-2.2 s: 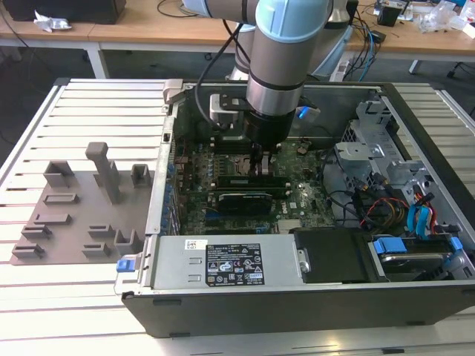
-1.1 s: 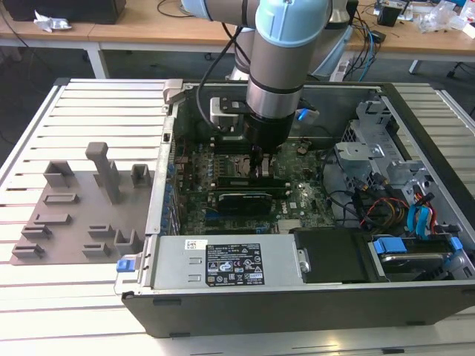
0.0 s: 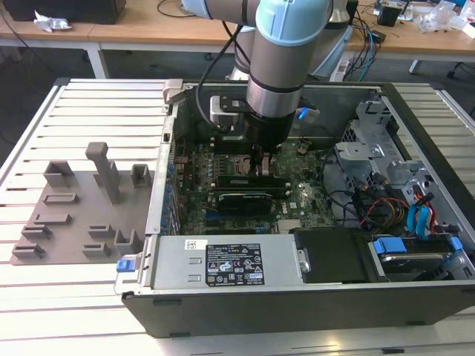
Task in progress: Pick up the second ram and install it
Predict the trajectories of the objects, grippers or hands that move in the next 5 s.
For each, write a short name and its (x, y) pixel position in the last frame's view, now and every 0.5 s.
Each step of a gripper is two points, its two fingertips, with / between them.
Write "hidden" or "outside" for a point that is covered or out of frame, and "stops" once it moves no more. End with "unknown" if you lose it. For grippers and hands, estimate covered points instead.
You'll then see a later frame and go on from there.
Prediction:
gripper: (253, 179)/(253, 180) (253, 179)/(253, 181) (253, 180)/(253, 182) (253, 181)/(253, 182) (253, 181)/(253, 183) (254, 170)/(254, 174) (255, 160)/(255, 160) (255, 160)/(255, 160) (263, 162)/(263, 162) (280, 166)/(280, 166) (280, 176)/(280, 176)

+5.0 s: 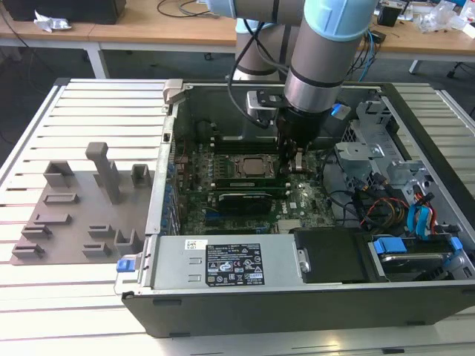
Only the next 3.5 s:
gripper: (280, 176)/(280, 176) (279, 178)/(279, 178) (280, 174)/(280, 174) (270, 174)/(270, 174) (253, 175)/(253, 176) (239, 178)/(239, 178) stops

